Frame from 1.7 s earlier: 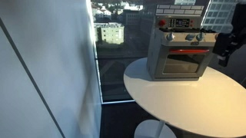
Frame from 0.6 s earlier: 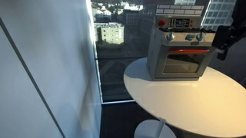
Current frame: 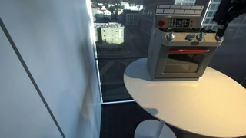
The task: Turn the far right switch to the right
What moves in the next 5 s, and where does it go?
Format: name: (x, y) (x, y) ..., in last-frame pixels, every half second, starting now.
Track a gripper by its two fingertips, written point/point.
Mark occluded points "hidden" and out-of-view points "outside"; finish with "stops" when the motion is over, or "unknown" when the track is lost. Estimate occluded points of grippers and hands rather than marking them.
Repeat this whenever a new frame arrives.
gripper: outside/(221, 36) outside/(222, 20) outside/(227, 10) outside/(234, 10) outside/(238, 16) outside/(237, 16) outside/(233, 15) outside/(227, 19) (244, 27)/(226, 23) (236, 32)/(219, 27) (227, 35)/(212, 30)

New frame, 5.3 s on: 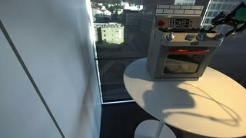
gripper: (225, 36)/(210, 31) (224, 37)/(209, 31) (222, 37)/(209, 33) (220, 37)/(215, 35) (220, 37)/(215, 35) (220, 37)/(216, 35) (221, 38)/(216, 34) (221, 37)/(217, 33) (224, 35)/(214, 25) (229, 34)/(216, 24) (244, 36)/(225, 28)

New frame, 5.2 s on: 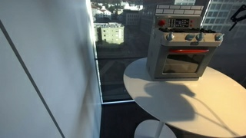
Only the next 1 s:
gripper: outside/(230, 31) outside outside

